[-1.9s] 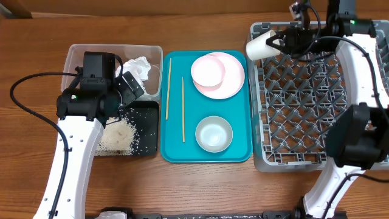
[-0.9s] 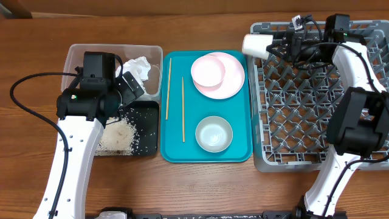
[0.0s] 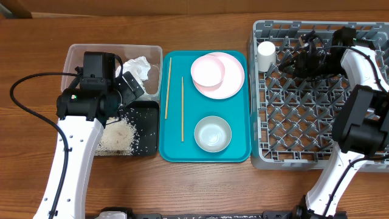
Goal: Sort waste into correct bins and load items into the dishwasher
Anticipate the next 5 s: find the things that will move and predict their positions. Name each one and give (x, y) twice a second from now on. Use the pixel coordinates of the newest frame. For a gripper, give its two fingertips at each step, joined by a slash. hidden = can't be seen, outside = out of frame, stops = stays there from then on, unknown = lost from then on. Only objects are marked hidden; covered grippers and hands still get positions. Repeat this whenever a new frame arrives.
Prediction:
white cup: (266, 56) (266, 56) (266, 56) (266, 56) (266, 56) hidden hidden hidden (258, 60) stops
robot's right gripper: (278, 69)/(278, 69) (281, 71)/(282, 71) (253, 94)/(265, 93) (255, 109)/(262, 108) (251, 116)/(255, 116) (250, 119)/(267, 116) (218, 81)/(243, 80) (227, 85)/(243, 84) (195, 80)/(210, 76) (187, 74)/(201, 69) (178, 86)/(191, 80)

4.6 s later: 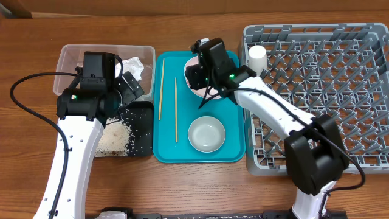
pink bowl: (201, 72) (201, 72) (201, 72) (204, 67) (221, 59) (264, 67) (266, 74) (264, 78) (262, 77) (265, 79) (266, 79)
robot's right gripper: (185, 76)/(199, 71) (179, 85)/(192, 80) (185, 86)/(190, 84) (193, 82)/(193, 82) (217, 62)/(217, 62) (268, 60)/(268, 60) (271, 67)/(271, 67) (268, 72)/(268, 72) (268, 67)/(268, 67) (271, 69)/(271, 71) (288, 64)/(286, 77)

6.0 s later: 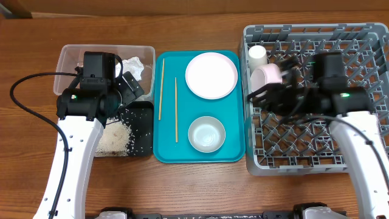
wooden chopstick: (176, 109) (176, 109) (176, 109) (176, 109) (176, 109) (172, 110) (169, 110) (166, 110) (162, 110) stops
robot's right gripper: (244, 104)/(251, 105) (189, 143)/(203, 136) (173, 126)/(182, 124) (170, 112)/(179, 111) (170, 110)/(179, 109) (171, 112)/(178, 111) (175, 112)/(175, 112) (179, 110)/(191, 107) (184, 145)/(196, 141) (187, 146)/(194, 144) (190, 140)/(190, 140)

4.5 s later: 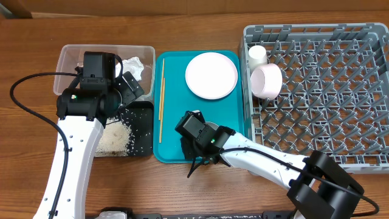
grey bowl: (205, 139) (205, 130) (230, 110) (247, 107) (260, 109) (266, 109) (269, 112) (270, 115) stops
robot's right gripper: (187, 146)/(194, 144) (190, 140)/(190, 140) (228, 111)/(228, 111) (275, 98)/(275, 98) (278, 104)/(278, 104) (274, 107)/(273, 108) (284, 105)/(281, 108) (289, 99)/(289, 105) (303, 86)/(312, 93) (249, 100)/(259, 99) (190, 107)/(219, 104)

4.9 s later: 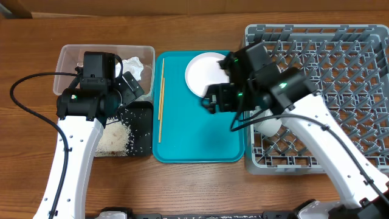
robot's left gripper: (107, 107)/(133, 87) (107, 107)/(133, 87) (114, 95)/(140, 75) (65, 109)/(89, 82) (41, 115)/(61, 83) stops
robot's right gripper: (201, 106)/(226, 102) (179, 124)/(195, 123) (174, 131)/(187, 129) (164, 126)/(176, 125) (163, 118)/(174, 117) (163, 119)/(175, 117) (159, 119)/(170, 116) (160, 122)/(168, 118) (164, 121)/(165, 120) (166, 124)/(166, 124) (199, 115)/(230, 99)

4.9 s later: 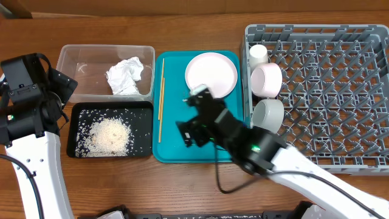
wooden chopstick: (162, 110) (162, 110) (162, 110) (162, 110) (162, 110) (162, 110) (162, 110) (168, 110) (182, 110) stops
robot's left gripper: (41, 115)/(61, 83) (42, 108)/(59, 75) (77, 117)/(95, 87) (168, 124)/(172, 123) (178, 126)/(178, 126) (163, 113)/(163, 113) (160, 111)/(160, 111) (160, 111)/(161, 111) (172, 100)/(172, 100) (164, 100)/(164, 100) (158, 103)/(158, 103)
robot's right gripper: (184, 123)/(212, 105) (230, 101)/(266, 90) (225, 101)/(261, 90) (220, 102)/(255, 91) (217, 103)/(251, 92) stops

